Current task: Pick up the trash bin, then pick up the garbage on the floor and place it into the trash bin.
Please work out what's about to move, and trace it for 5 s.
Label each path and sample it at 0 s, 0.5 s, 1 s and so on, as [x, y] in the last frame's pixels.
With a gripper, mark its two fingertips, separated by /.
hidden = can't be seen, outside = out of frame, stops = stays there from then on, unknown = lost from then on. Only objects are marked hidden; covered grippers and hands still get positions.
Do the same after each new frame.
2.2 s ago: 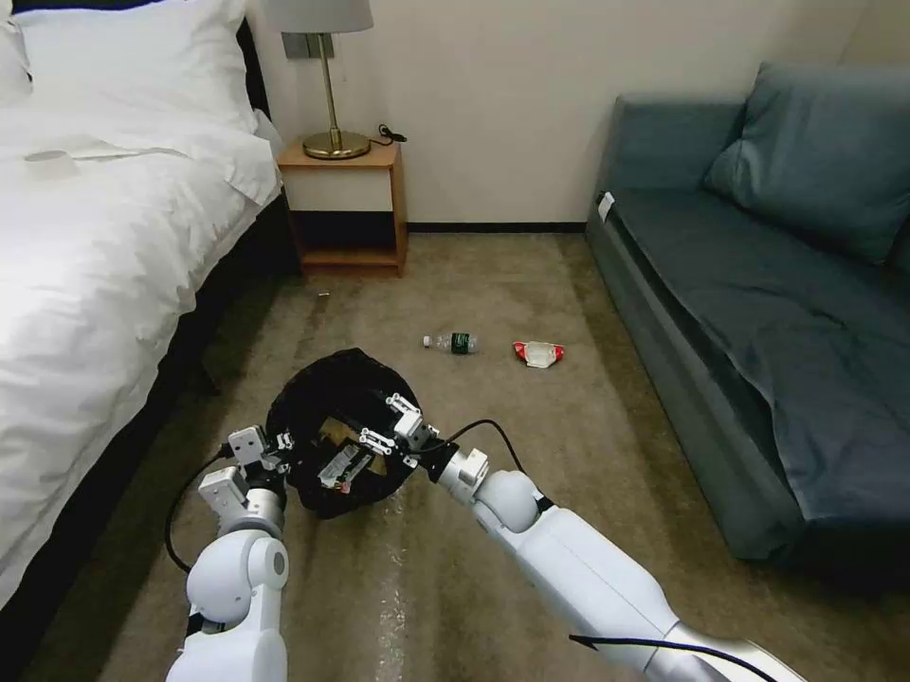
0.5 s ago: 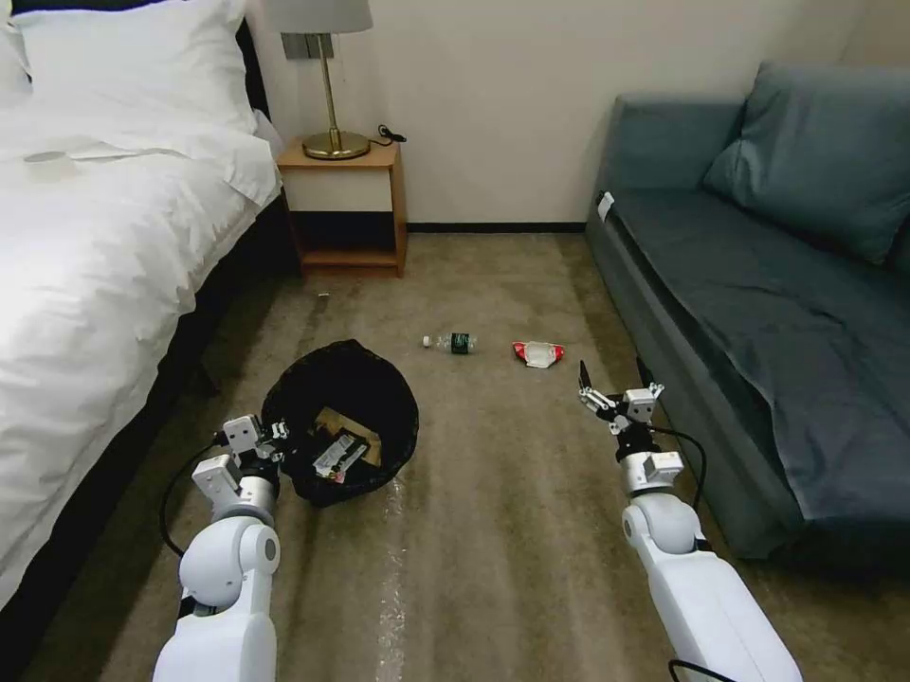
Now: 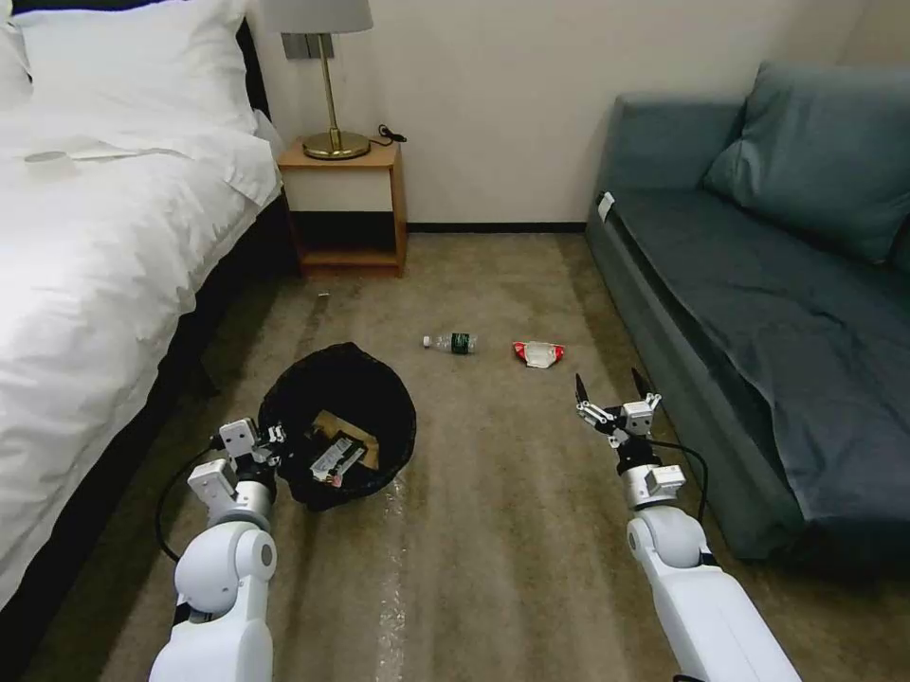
red and white wrapper: [539, 354] [539, 354] [539, 355] [539, 362] [541, 369] [545, 378] [548, 389] [550, 401] [553, 414] [556, 428] [559, 443]
clear plastic bottle with green label: [452, 342] [452, 342] [452, 345] [451, 352] [452, 358] [452, 367] [454, 377] [454, 388] [454, 401] [454, 414] [454, 429]
robot's right gripper: [633, 371]/[579, 378] [637, 373]/[583, 379] [639, 375]/[585, 382] [638, 377]/[585, 384] [635, 379]/[583, 386] [635, 380]/[583, 387] [637, 380]/[584, 387] [634, 383]/[582, 390] [633, 386]/[581, 394] stops

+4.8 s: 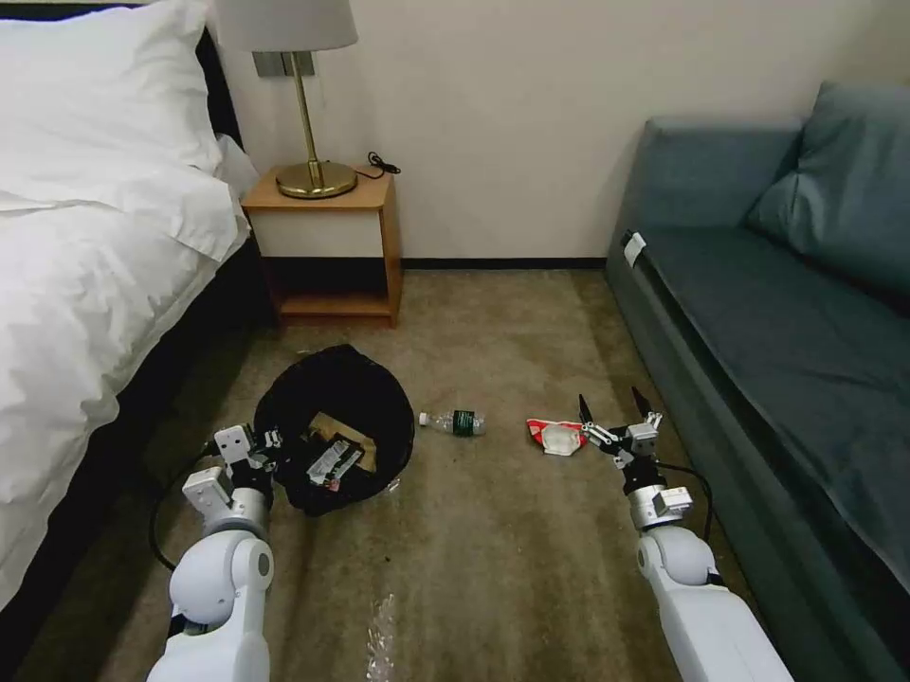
red and white wrapper: [557, 436] [561, 452] [564, 464] [566, 472] [568, 480] stops
clear plastic bottle with green label: [454, 422] [454, 438] [454, 450] [454, 458] [454, 466] stops
robot's right gripper: [634, 390]/[582, 398] [633, 394]/[582, 403] [628, 398]/[578, 408] [629, 402]/[579, 416] [616, 399]/[573, 428] [559, 416]/[535, 456] [568, 441]/[552, 483] [574, 447]/[557, 487] [588, 456]/[569, 494] [586, 461]/[568, 491] [580, 480]/[573, 491]

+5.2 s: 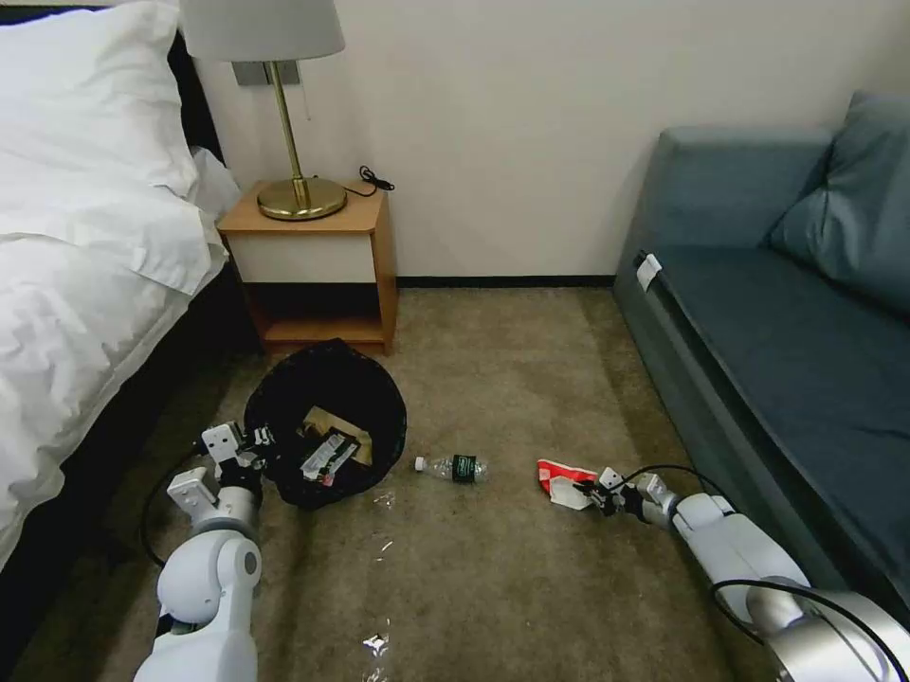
red and white wrapper: [569, 483] [566, 476] [532, 401] [480, 342] [401, 331] [342, 366] [336, 404] [342, 443] [341, 443] [335, 438] [329, 435]
robot's left gripper: [263, 417]/[265, 416] [263, 417]/[266, 416] [268, 419]/[271, 418] [273, 419]/[276, 418] [273, 418]/[276, 417] [278, 418]/[280, 417] [282, 416]/[284, 415] [283, 415]/[286, 414] [272, 409]/[275, 409] [264, 402]/[267, 400] [256, 405]/[258, 404]
robot's right gripper: [580, 483]/[577, 488] [578, 486]/[578, 486] [541, 404]/[540, 404] [495, 346]/[495, 346] [404, 345]/[403, 346] [356, 380]/[356, 380] [352, 409]/[351, 411] [362, 393]/[342, 426] [393, 343]/[355, 393] [439, 317]/[397, 358] [467, 345]/[437, 384]

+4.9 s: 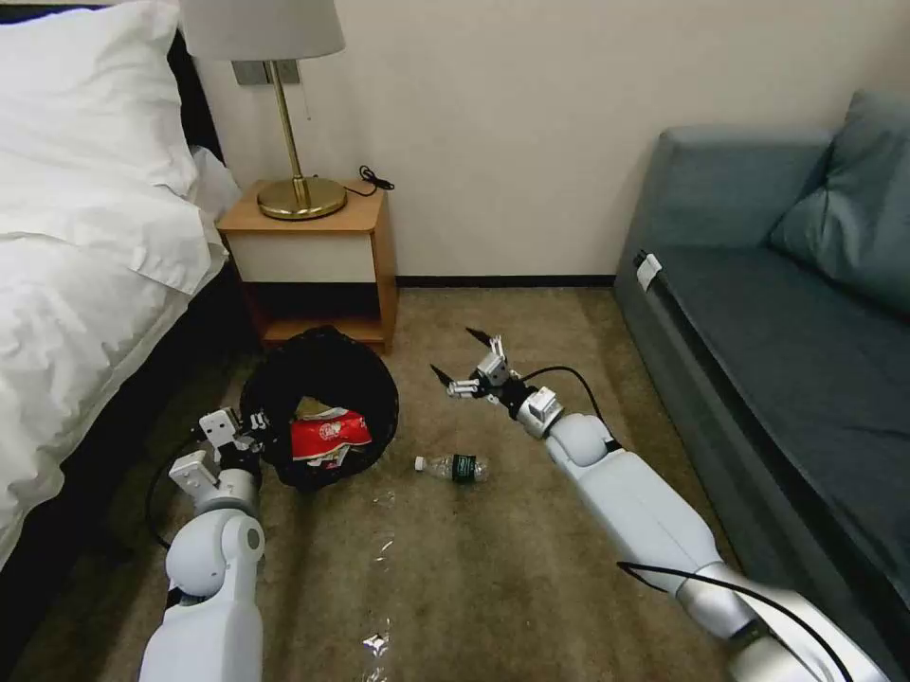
clear plastic bottle with green label: [454, 467] [454, 467] [454, 467] [454, 467] [454, 467] [454, 467] [454, 468] [454, 469] [457, 461] [474, 423] [491, 385]
robot's right gripper: [469, 338]/[436, 376] [453, 371]/[437, 415] [468, 401]/[463, 444] [470, 418]/[465, 460] [470, 434]/[463, 475] [474, 445]/[465, 486] [477, 456]/[467, 496] [478, 461]/[468, 496] [473, 469]/[468, 484] [476, 468]/[473, 475] [501, 407]/[497, 413]

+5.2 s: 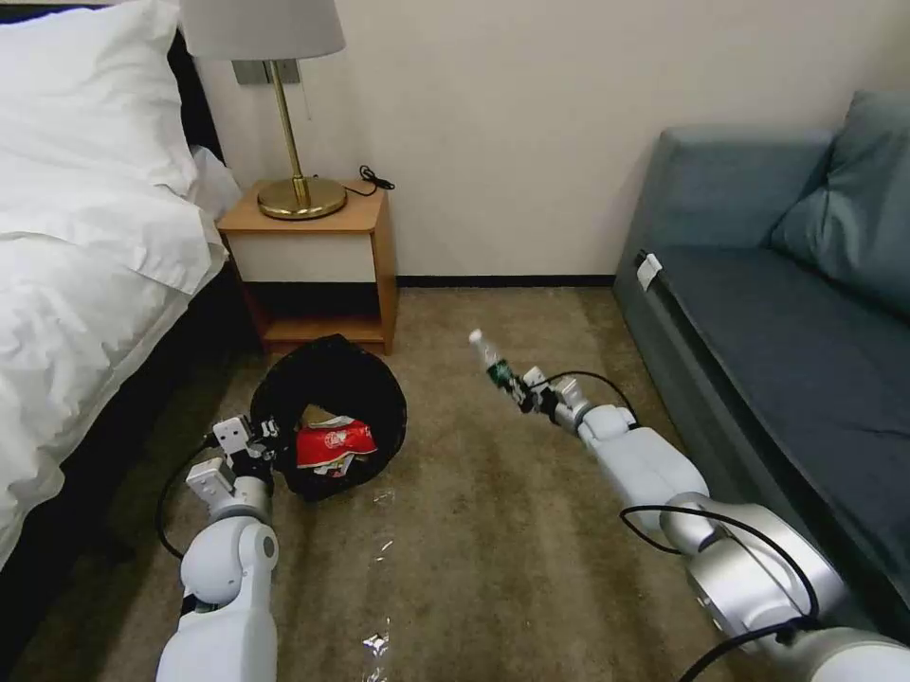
red and white wrapper: [336, 443] [338, 445] [341, 446] [344, 448] [346, 446] [348, 445] [350, 443] [351, 442] [352, 436] [351, 430] [347, 426]
clear plastic bottle with green label: [498, 369] [456, 352] [415, 334] [374, 317] [373, 361] [372, 406] [371, 450] [369, 449] [369, 438] [369, 425] [367, 406]
robot's left gripper: [267, 411]/[269, 410] [276, 415]/[279, 414] [276, 412]/[279, 412] [280, 413]/[283, 413] [287, 409]/[289, 408] [289, 408]/[291, 407] [286, 408]/[289, 408] [285, 411]/[287, 410] [277, 414]/[278, 412] [287, 414]/[288, 412] [268, 423]/[288, 406]
robot's right gripper: [510, 380]/[504, 385] [501, 322]/[494, 326] [431, 304]/[423, 310] [385, 343]/[377, 351] [366, 378]/[359, 386] [370, 386]/[353, 409] [383, 369]/[347, 416] [459, 261]/[410, 295] [648, 275]/[589, 295] [763, 323]/[694, 343] [728, 330]/[664, 348]

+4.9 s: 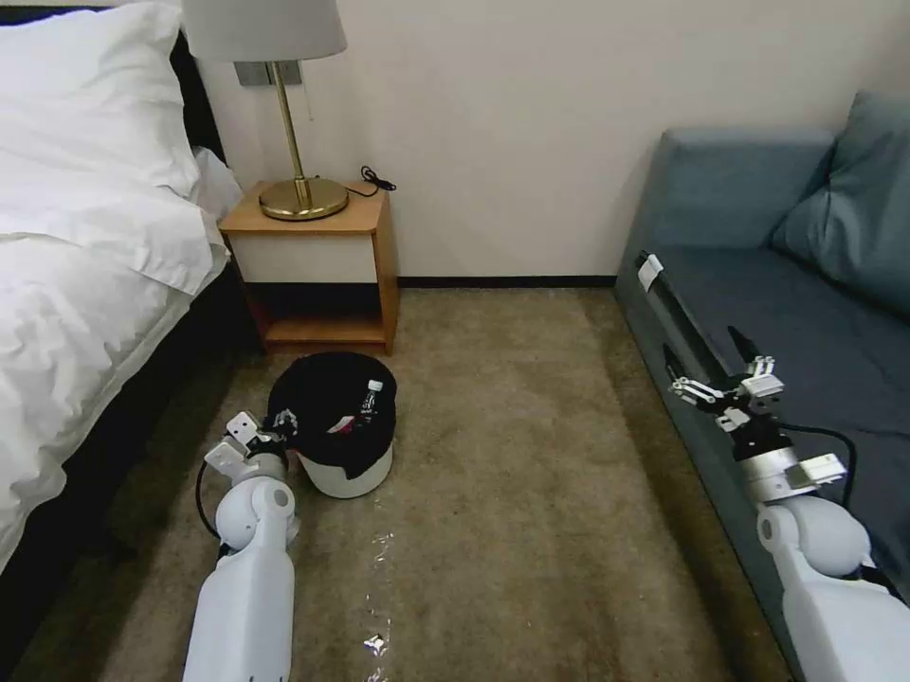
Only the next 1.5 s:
robot's left gripper: [270, 423]/[289, 407] [244, 417]/[289, 389] [246, 388]/[300, 371] [259, 383]/[314, 373]
robot's right gripper: [732, 330]/[667, 348] [707, 340]/[646, 354] [709, 350]/[649, 362] [712, 357]/[652, 366]

